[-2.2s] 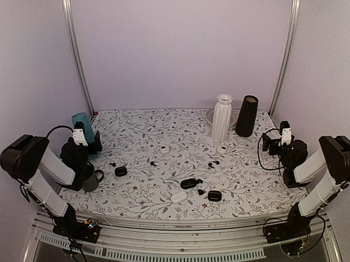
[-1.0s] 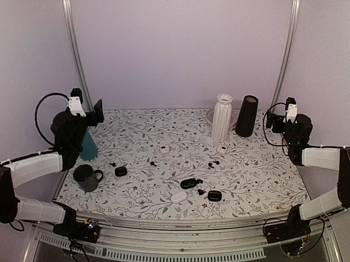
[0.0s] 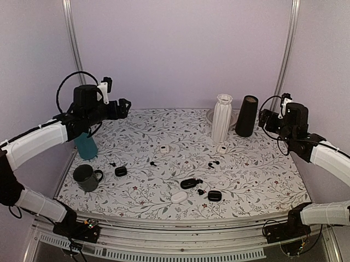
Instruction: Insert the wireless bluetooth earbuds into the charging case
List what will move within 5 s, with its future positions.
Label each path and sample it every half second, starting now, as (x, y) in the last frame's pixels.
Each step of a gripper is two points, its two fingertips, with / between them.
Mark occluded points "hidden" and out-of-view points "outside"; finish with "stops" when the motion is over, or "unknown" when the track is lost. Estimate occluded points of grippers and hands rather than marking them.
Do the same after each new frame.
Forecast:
black earbud charging case: (214, 196) (214, 196) (214, 196) (214, 196) (214, 196) (214, 197) (213, 199) (211, 198) (205, 185) (196, 163) (193, 160)
robot's left gripper: (111, 104)/(130, 104) (109, 107)/(128, 106) (133, 122)/(150, 121) (155, 141)/(170, 141) (161, 151)/(175, 149) (161, 150)/(174, 147) (161, 149)/(175, 145) (165, 150)/(176, 145) (173, 154)/(182, 149) (185, 151)/(190, 148) (189, 154)/(194, 152)
robot's right gripper: (261, 112)/(280, 119) (250, 123)/(268, 129) (230, 142)/(247, 147) (208, 170)/(224, 171) (206, 197)/(221, 195) (205, 200)/(220, 196) (204, 204)/(217, 198) (208, 201)/(217, 197) (201, 187)/(210, 183) (192, 162)/(201, 157) (189, 158)/(198, 152)

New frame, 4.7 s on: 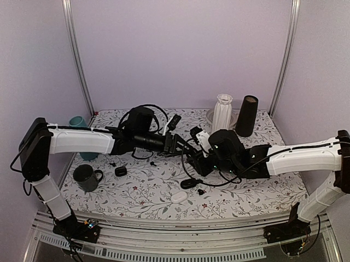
black earbud charging case: (194, 160) (193, 159) (190, 159) (190, 136) (188, 122) (187, 121) (188, 121) (189, 122) stops
robot's left gripper: (188, 152)/(193, 150) (190, 155)/(194, 153) (193, 153)/(195, 152) (187, 133)/(189, 132) (184, 119)/(185, 120) (185, 119)/(184, 120) (186, 121)/(185, 122) (186, 121)/(185, 123) (187, 125)/(186, 127) stops
robot's right gripper: (189, 159)/(198, 153) (188, 157)/(197, 152) (183, 158)/(200, 147) (194, 133)/(212, 129) (195, 121)/(209, 119) (192, 125)/(201, 120) (193, 123)/(202, 120) (196, 120)/(204, 119) (198, 118)/(206, 117) (196, 121)/(198, 120) (196, 122)/(197, 121)

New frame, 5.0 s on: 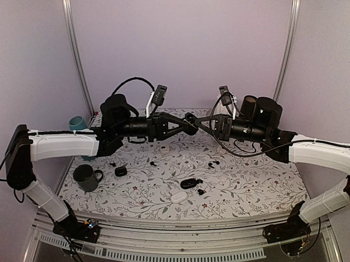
black earbud charging case: (190, 124) (190, 125) (189, 126) (185, 129) (185, 131) (185, 130) (185, 129) (186, 129) (185, 130) (181, 128) (177, 127)
robot's left gripper: (188, 125)/(187, 127) (187, 127)/(187, 134) (183, 129)/(183, 140) (184, 132)/(183, 141) (184, 134)/(184, 140) (184, 133)/(184, 140) (184, 132)/(184, 136) (185, 133)/(184, 136) (184, 134)/(184, 138) (180, 131)/(180, 134) (175, 129)/(176, 132)
robot's right gripper: (196, 122)/(197, 121) (197, 122)/(197, 121) (197, 122)/(197, 121) (191, 126)/(192, 125) (190, 126)/(191, 126) (190, 126)/(191, 125) (191, 124)/(192, 124) (191, 124)/(193, 122) (192, 124)/(197, 119) (203, 127)/(210, 122) (215, 147)/(225, 147)

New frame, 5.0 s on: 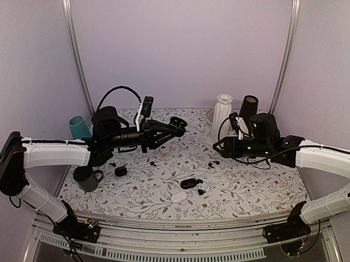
black earbud: (216, 162) (216, 162) (216, 162) (217, 162) (218, 162) (219, 161) hidden hidden hidden hidden (225, 168)
robot's right gripper: (214, 146)/(225, 145) (216, 163)/(223, 164) (217, 162)/(223, 163) (219, 160)/(226, 161) (225, 164)/(231, 165) (223, 155)/(229, 157) (222, 157)/(227, 159) (219, 158)/(226, 158) (223, 163)/(226, 163) (223, 164)/(231, 165) (221, 162)/(230, 163)

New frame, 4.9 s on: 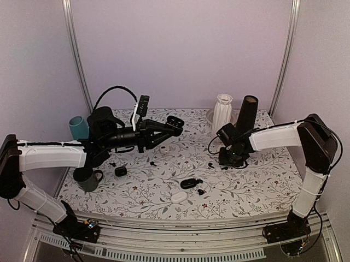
black earbud charging case: (174, 126) (174, 126) (174, 125) (174, 125) (174, 125) (174, 125) (174, 125) (175, 128) (180, 131) (188, 130) (193, 131)
black earbud: (225, 168) hidden hidden hidden (226, 171) (226, 171) (226, 171) (224, 161) (219, 144) (210, 125) (202, 121)
robot's left gripper: (172, 129)/(173, 132) (172, 129)/(173, 131) (172, 128)/(173, 131) (172, 128)/(172, 131) (172, 128)/(172, 131) (172, 128)/(173, 131) (172, 128)/(172, 130) (173, 129)/(174, 132) (176, 135)/(177, 136) (187, 134)/(188, 135) (194, 133)/(194, 135)
robot's right gripper: (222, 161)/(230, 163) (224, 167)/(234, 168) (226, 169)/(234, 170) (224, 166)/(231, 166) (225, 167)/(230, 167) (225, 167)/(229, 167) (225, 167)/(227, 167) (224, 163)/(226, 163) (221, 136)/(223, 136) (212, 114)/(214, 115) (198, 113)/(200, 113)

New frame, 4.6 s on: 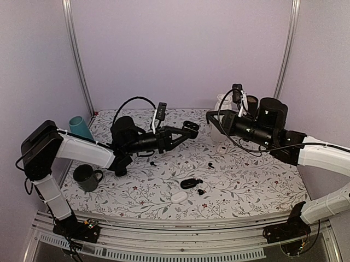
black earbud charging case: (190, 130) (194, 131) (197, 132) (197, 132) (197, 130) (196, 128) (195, 125) (193, 124) (193, 124) (195, 126) (197, 129)
black earbud: (208, 120) (199, 121) (192, 121) hidden hidden hidden hidden hidden hidden hidden hidden
robot's left gripper: (189, 133)/(190, 135) (195, 134)/(195, 136) (197, 135)/(196, 138) (197, 135)/(197, 137) (197, 131)/(197, 134) (196, 129)/(196, 132) (195, 128)/(196, 131) (193, 124)/(195, 128) (193, 126)/(195, 131) (194, 129)/(195, 134) (196, 131)/(197, 135)
robot's right gripper: (208, 114)/(210, 114) (194, 116)/(195, 116) (192, 116)/(194, 115) (191, 116)/(192, 116) (192, 114)/(193, 114) (191, 114)/(192, 114) (191, 114)/(193, 113) (190, 113)/(192, 113) stops

